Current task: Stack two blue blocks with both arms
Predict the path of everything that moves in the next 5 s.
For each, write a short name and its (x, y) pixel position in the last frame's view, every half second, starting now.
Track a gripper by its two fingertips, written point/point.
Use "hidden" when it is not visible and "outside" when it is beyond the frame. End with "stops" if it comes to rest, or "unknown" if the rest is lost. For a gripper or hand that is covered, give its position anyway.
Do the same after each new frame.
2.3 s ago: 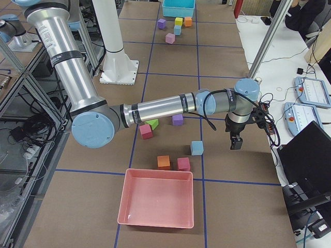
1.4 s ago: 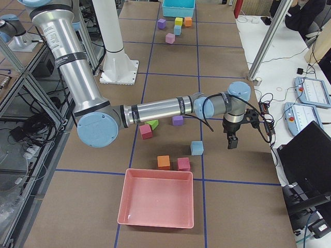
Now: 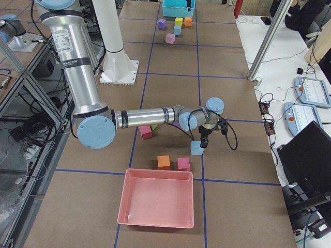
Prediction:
light blue block: (197, 148) (197, 148) (197, 148) (197, 148) (197, 148) (197, 148) (197, 147) (197, 147) (199, 143) (205, 124) (196, 100)
robot's left gripper: (190, 7)/(189, 11) (190, 8)/(189, 12) (189, 8)/(189, 12) (190, 8)/(189, 12) (189, 8)/(189, 12) (190, 8)/(189, 12) (189, 8)/(189, 12) (189, 8)/(189, 12) (189, 8)/(189, 12) (188, 13)/(188, 17) (186, 19)/(186, 24)
robot's right gripper: (200, 133)/(201, 146) (199, 136)/(201, 149) (195, 140)/(197, 154) (195, 141)/(197, 155) (196, 141)/(198, 154) (196, 142)/(198, 154) (196, 142)/(197, 153) (196, 143)/(197, 152) (199, 139)/(200, 148) (206, 118)/(207, 126) (198, 93)/(197, 101)

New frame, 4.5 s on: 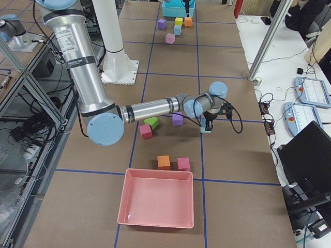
light blue block: (206, 126) (197, 101) (186, 88) (178, 82) (176, 79) (174, 76) (173, 74) (175, 73) stops
robot's left gripper: (188, 12)/(188, 17) (186, 19)/(186, 23) (184, 23)/(183, 28) (181, 23)/(180, 28) (180, 24)/(178, 29) (179, 25)/(178, 30) (179, 26)/(177, 31) (178, 26)/(177, 31) stops
robot's right gripper: (206, 120)/(207, 129) (199, 95)/(198, 102) (187, 83)/(186, 90) (177, 79)/(175, 85) (172, 74)/(170, 79) (172, 72)/(171, 78) (175, 70)/(173, 75) (176, 67)/(176, 72) (177, 67)/(176, 73) (178, 66)/(177, 73) (185, 66)/(184, 75)

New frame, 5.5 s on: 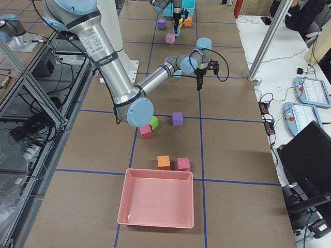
light blue block: (176, 32) (181, 31) (183, 37) (183, 45) (183, 53) (185, 59) (183, 61) (181, 63) (180, 64) stops
robot's left gripper: (177, 30)/(176, 33) (180, 30)/(179, 33) (185, 29)/(186, 32) (183, 41)/(183, 44) (183, 52)/(183, 56) (185, 58)/(185, 62) (183, 60)/(183, 65) (180, 62)/(180, 66) stops
robot's right gripper: (198, 79)/(198, 90) (204, 108)/(207, 120) (206, 129)/(210, 144) (212, 145)/(217, 161) (214, 148)/(219, 165) stops

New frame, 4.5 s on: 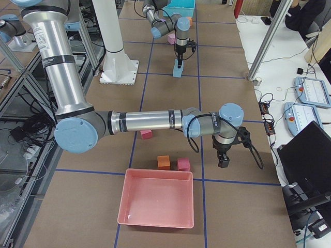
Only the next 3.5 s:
robot's left gripper: (179, 62)/(179, 68) (179, 60)/(179, 67) (181, 50)/(181, 56) (197, 22)/(196, 26) outside/(199, 2) outside stops

